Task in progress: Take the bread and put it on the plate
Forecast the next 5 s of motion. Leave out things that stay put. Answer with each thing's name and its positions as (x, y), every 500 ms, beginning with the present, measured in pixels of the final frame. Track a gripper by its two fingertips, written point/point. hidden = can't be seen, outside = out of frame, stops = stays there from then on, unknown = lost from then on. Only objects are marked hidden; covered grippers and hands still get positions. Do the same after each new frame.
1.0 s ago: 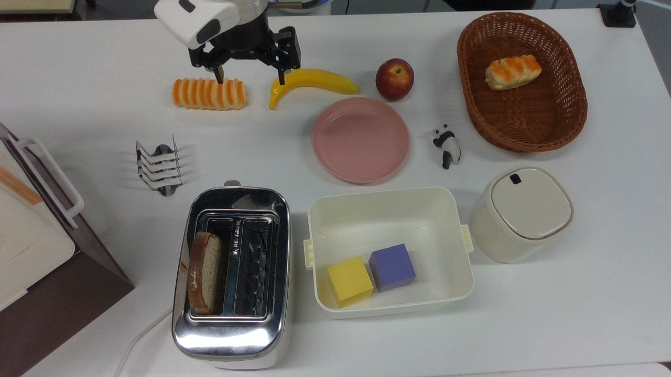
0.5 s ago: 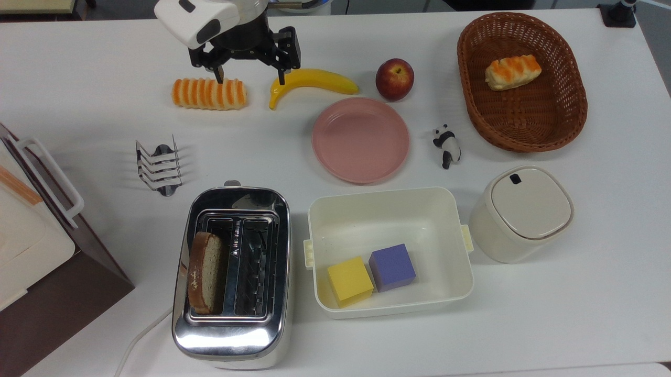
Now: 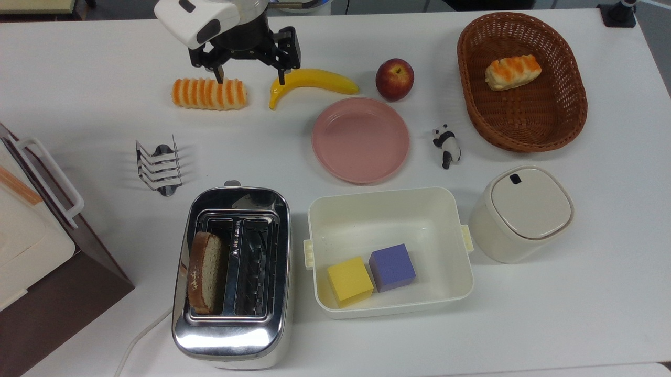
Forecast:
slice of brown bread: (210, 270) (210, 270) (210, 270) (210, 270) (210, 270) (206, 268) (187, 255) (216, 183) (307, 125) (348, 124) (369, 127)
gripper: (224, 79)/(280, 80) (222, 80)/(279, 81) (218, 100)/(277, 101) (202, 171)/(264, 179) (188, 223)/(249, 232) (189, 244)/(224, 251) (186, 235)/(194, 237) (189, 136)/(196, 138) (300, 85)/(306, 84) (336, 115)/(341, 115) (358, 127)/(364, 126)

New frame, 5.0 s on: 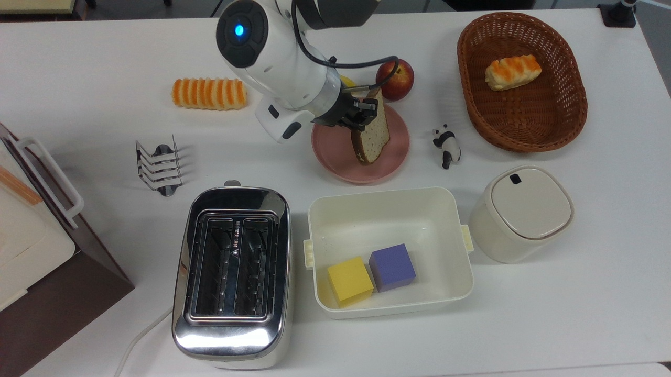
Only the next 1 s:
slice of brown bread: (369, 127) (362, 142) (361, 143)
gripper: (358, 126)/(364, 126) (323, 125)/(358, 125) (263, 110)/(316, 113)

